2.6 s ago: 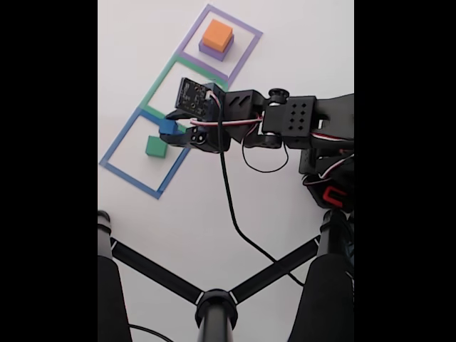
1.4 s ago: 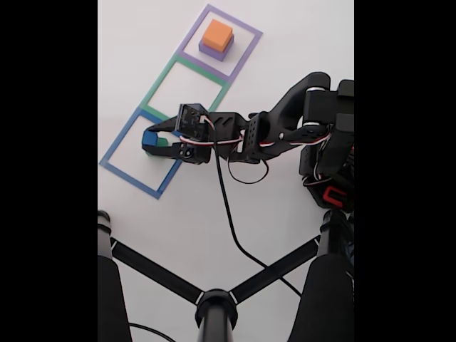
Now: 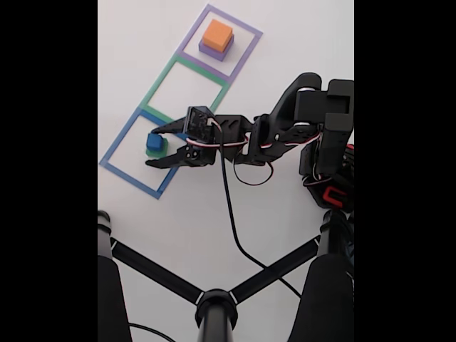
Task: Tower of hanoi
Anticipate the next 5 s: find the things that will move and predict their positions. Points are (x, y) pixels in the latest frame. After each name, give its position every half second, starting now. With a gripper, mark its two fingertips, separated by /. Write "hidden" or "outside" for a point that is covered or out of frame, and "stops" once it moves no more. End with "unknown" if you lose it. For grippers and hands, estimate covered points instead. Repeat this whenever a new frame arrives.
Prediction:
black robot gripper: (152, 132)/(146, 162) (145, 117)/(138, 147) (168, 66)/(164, 78) (228, 22)/(212, 40) (253, 12)/(215, 44) (250, 23)/(211, 51) (247, 22)/(207, 50) (242, 25)/(204, 53) (236, 26)/(201, 52) (231, 25)/(199, 48) (228, 22)/(199, 43)

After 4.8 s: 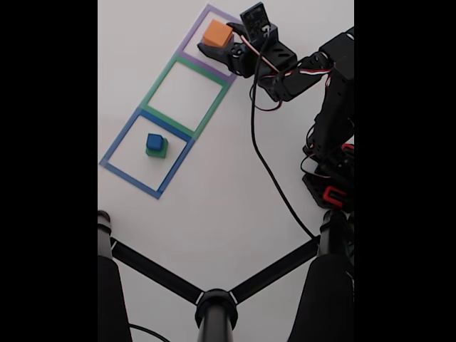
orange cube: (217, 36) (217, 30) (216, 24) (227, 21) (239, 32) (222, 58) (200, 81) (190, 88) (189, 91) stops
black robot gripper: (227, 24)/(198, 46) (229, 18)/(201, 39) (231, 13)/(203, 33) (242, 10)/(215, 32) (255, 20)/(228, 45) (237, 46)/(213, 71) (210, 70)/(191, 93) (198, 77)/(182, 101) (196, 80)/(180, 103) (195, 80)/(179, 103) (193, 78)/(175, 106)

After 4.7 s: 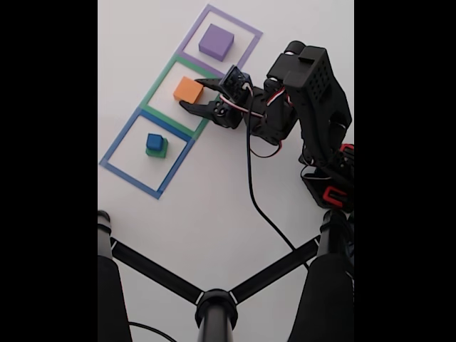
black robot gripper: (195, 80)/(180, 103) (192, 76)/(172, 108) (192, 60)/(178, 85) (213, 61)/(207, 74) (225, 79)/(218, 102) (208, 96)/(197, 143) (185, 104)/(175, 153) (177, 112)/(168, 160) (166, 120)/(159, 167) (156, 123)/(150, 172) (151, 129)/(145, 166)

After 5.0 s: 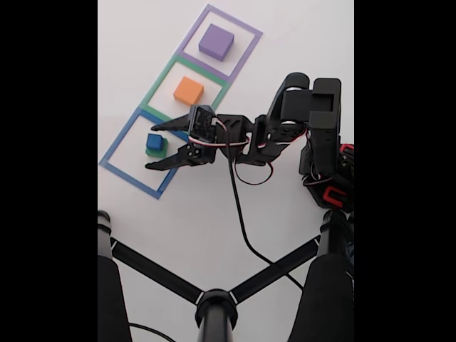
small blue cube: (155, 143) (155, 143) (155, 139) (158, 114) (180, 61) (227, 28) (222, 30) (220, 32) (218, 34) stops
black robot gripper: (151, 129)/(145, 166) (152, 130)/(148, 152) (152, 130)/(148, 146) (156, 104)/(150, 123) (182, 50)/(172, 71) (232, 18)/(217, 38) (227, 21)/(212, 37) (225, 24)/(211, 38) (223, 27)/(209, 39) (223, 25)/(205, 40) (225, 21)/(199, 41)

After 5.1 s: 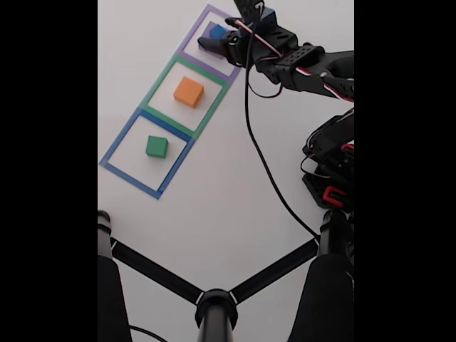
green cube: (157, 147) (157, 147) (157, 147) (157, 147) (157, 147) (157, 147) (157, 147) (157, 147) (156, 146) (152, 143) (155, 124)
black robot gripper: (226, 21)/(198, 41) (231, 28)/(216, 41) (237, 52)/(230, 64) (207, 82)/(192, 120) (187, 112)/(178, 159) (176, 120)/(169, 166) (165, 129)/(160, 174) (156, 134)/(151, 173) (152, 134)/(146, 161) (147, 131)/(142, 153) (151, 111)/(144, 135)

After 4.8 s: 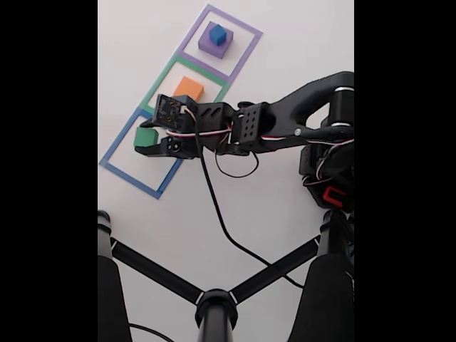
green cube: (146, 138) (168, 103) (190, 69) (197, 57) (190, 69) (192, 77) (193, 83) (188, 84) stops
black robot gripper: (140, 125)/(135, 149) (166, 90)/(157, 114) (192, 55)/(178, 80) (201, 43)/(184, 66) (192, 56)/(178, 75) (194, 64)/(180, 83) (195, 71)/(181, 89) (189, 72)/(175, 90) (186, 70)/(171, 93) (184, 68)/(166, 95) (181, 66)/(162, 97)

